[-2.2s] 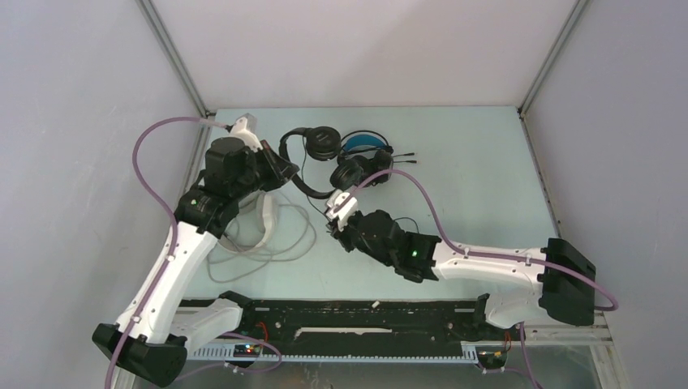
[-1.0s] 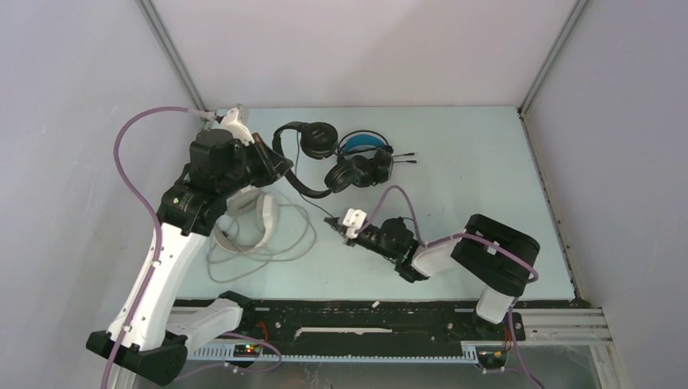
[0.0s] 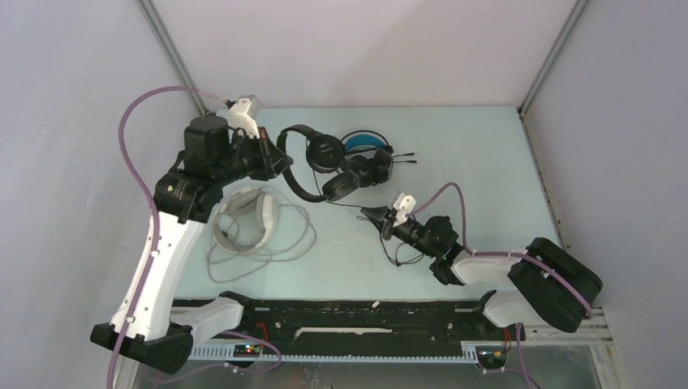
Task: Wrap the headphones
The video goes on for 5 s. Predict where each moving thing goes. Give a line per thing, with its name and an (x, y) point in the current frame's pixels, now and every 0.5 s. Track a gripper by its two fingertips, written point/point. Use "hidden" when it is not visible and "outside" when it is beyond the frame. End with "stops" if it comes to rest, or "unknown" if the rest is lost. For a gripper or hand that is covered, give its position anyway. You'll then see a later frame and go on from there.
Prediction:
black wired headphones: (319, 164) (326, 191) (330, 215) (331, 223) (328, 216) (327, 206) (329, 199) (331, 196) (329, 193) (320, 168) (321, 165)
robot's left gripper: (291, 160)/(291, 160) (301, 173)/(301, 173) (317, 193)/(317, 193) (317, 183)/(317, 183) (314, 179)/(314, 179) (306, 179)/(306, 179) (307, 177)/(307, 177) (305, 178)/(305, 178) (299, 180)/(299, 180) (287, 167)/(287, 167) (291, 166)/(291, 166)
robot's right gripper: (362, 207)/(362, 207) (368, 198)/(368, 198) (364, 221)/(364, 221) (363, 237)/(363, 237) (354, 231)/(354, 231) (336, 214)/(336, 214) (318, 206)/(318, 206) (311, 209)/(311, 208) (303, 214)/(304, 213) (321, 210)/(322, 209) (335, 231)/(340, 224)

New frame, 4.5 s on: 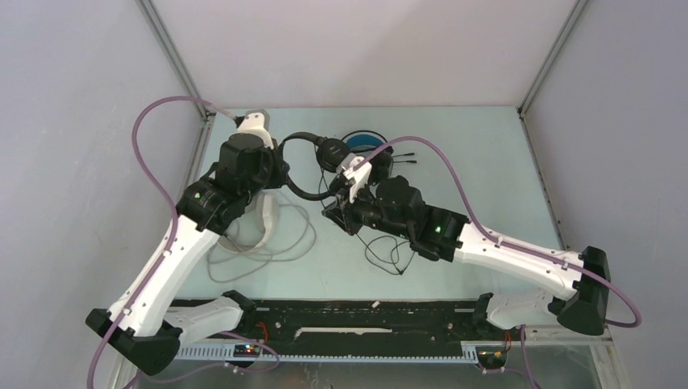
black wired headphones: (319, 165) (321, 165) (325, 165) (328, 161) (325, 161) (322, 165) (337, 192) (351, 218) (352, 222) (349, 221) (337, 221)
robot's left gripper: (287, 166)/(287, 166) (291, 166)/(291, 166) (297, 165)/(297, 165) (305, 157)/(305, 157) (293, 154)/(293, 154) (294, 160)/(294, 160) (319, 182)/(319, 182) (337, 187)/(337, 187) (341, 182)/(341, 182) (334, 178)/(334, 178) (320, 181)/(320, 181)
robot's right gripper: (322, 212)/(324, 210) (336, 234)/(342, 224) (333, 230)/(342, 216) (340, 222)/(340, 222) (351, 220)/(351, 220) (371, 212)/(371, 212) (377, 206)/(377, 206) (385, 221)/(385, 221) (378, 226)/(378, 226) (371, 231)/(371, 231) (355, 230)/(355, 230)

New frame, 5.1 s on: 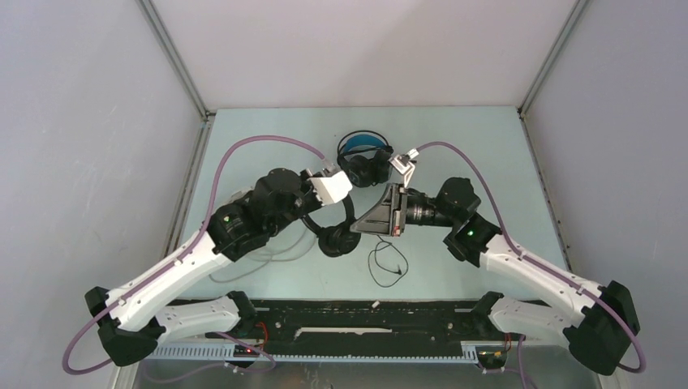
black wired headphones: (333, 220) (333, 211) (335, 194) (344, 173) (347, 169) (342, 161) (340, 152) (340, 142) (346, 126) (345, 125) (325, 142)
robot's left gripper: (316, 182)/(316, 182) (308, 179)/(308, 179) (306, 175)/(306, 175) (310, 165)/(310, 165) (310, 162)/(310, 162) (309, 156)/(309, 156) (310, 148)/(310, 148) (313, 138)/(313, 138) (318, 122)/(318, 122) (317, 120)/(317, 120) (297, 137)/(297, 137)
robot's right gripper: (349, 227)/(349, 227) (327, 222)/(328, 221) (325, 217)/(326, 216) (343, 214)/(345, 212) (347, 229)/(351, 225) (348, 238)/(363, 216) (348, 217)/(364, 194) (338, 225)/(347, 203) (340, 212)/(346, 197) (348, 204)/(348, 204) (365, 201)/(365, 201)

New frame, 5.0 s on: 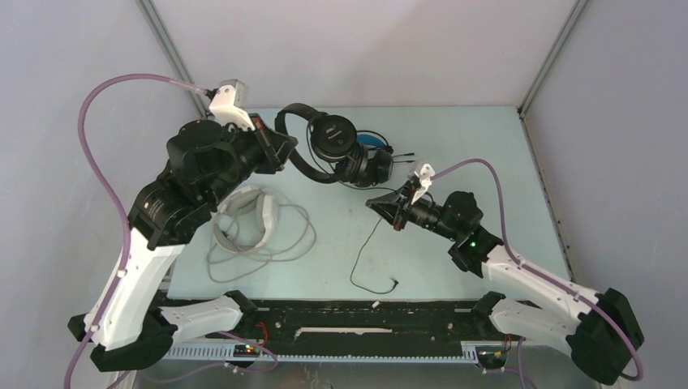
black wired headphones: (324, 144) (325, 166) (341, 210) (343, 230) (343, 223) (341, 217) (339, 209) (337, 195) (334, 178) (332, 166) (333, 165)
robot's left gripper: (295, 138)/(295, 138) (293, 155)/(293, 155) (318, 193)/(318, 193) (325, 204)/(325, 204) (324, 189)/(324, 189) (315, 182)/(315, 182) (309, 181)/(309, 181) (308, 182)/(308, 182) (303, 167)/(303, 167) stops
robot's right gripper: (367, 201)/(367, 201) (378, 198)/(378, 198) (387, 203)/(387, 203) (378, 233)/(378, 233) (375, 237)/(375, 237) (352, 222)/(353, 222) (342, 217)/(342, 216) (322, 219)/(322, 219) (330, 221)/(331, 221) (340, 220)/(342, 218) (342, 239)/(352, 221)

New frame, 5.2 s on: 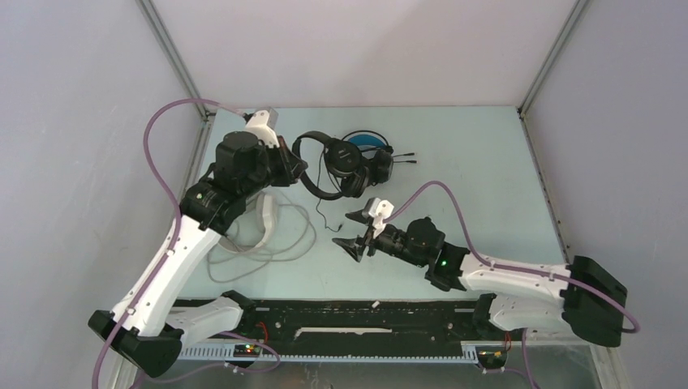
black wired headphones: (333, 165) (331, 157) (331, 156) (331, 156) (331, 156) (331, 157) (329, 157) (327, 154) (321, 148) (312, 132) (305, 133)
robot's left gripper: (305, 164)/(305, 164) (305, 153)/(305, 153) (307, 152)/(307, 152) (307, 152)/(307, 152) (307, 152)/(307, 152) (306, 154)/(306, 154) (306, 154)/(306, 154) (307, 154)/(307, 154) (302, 145)/(302, 145) (283, 129)/(283, 129) (269, 130)/(269, 130)
robot's right gripper: (333, 237)/(344, 215) (321, 232)/(332, 208) (318, 243)/(326, 222) (318, 240)/(326, 221) (316, 236)/(325, 216) (318, 231)/(327, 212) (319, 231)/(329, 212) (326, 224)/(326, 224) (341, 219)/(341, 219) (350, 225)/(350, 225) (364, 223)/(364, 223)

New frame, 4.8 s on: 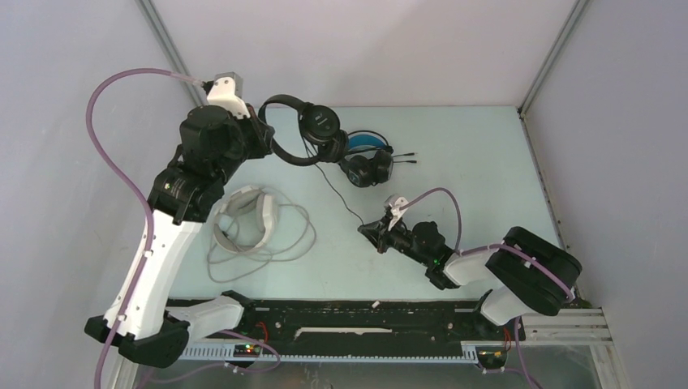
black wired headphones: (305, 130) (310, 147) (321, 177) (331, 202) (333, 215) (337, 222) (341, 219) (347, 199) (354, 172) (356, 165) (355, 160)
robot's left gripper: (271, 129)/(271, 129) (281, 143)/(281, 143) (292, 165)/(292, 165) (308, 178)/(308, 178) (311, 189)/(311, 189) (317, 198)/(317, 198) (322, 193)/(322, 193) (325, 182)/(325, 182) (325, 165)/(325, 165) (324, 158)/(324, 158) (318, 155)/(318, 155)
robot's right gripper: (359, 226)/(359, 226) (378, 210)/(378, 210) (396, 193)/(396, 193) (399, 188)/(399, 188) (396, 179)/(396, 179) (393, 179)/(393, 179) (380, 194)/(380, 194) (356, 212)/(356, 212) (350, 195)/(350, 195) (355, 191)/(357, 190) (356, 190)/(356, 190)

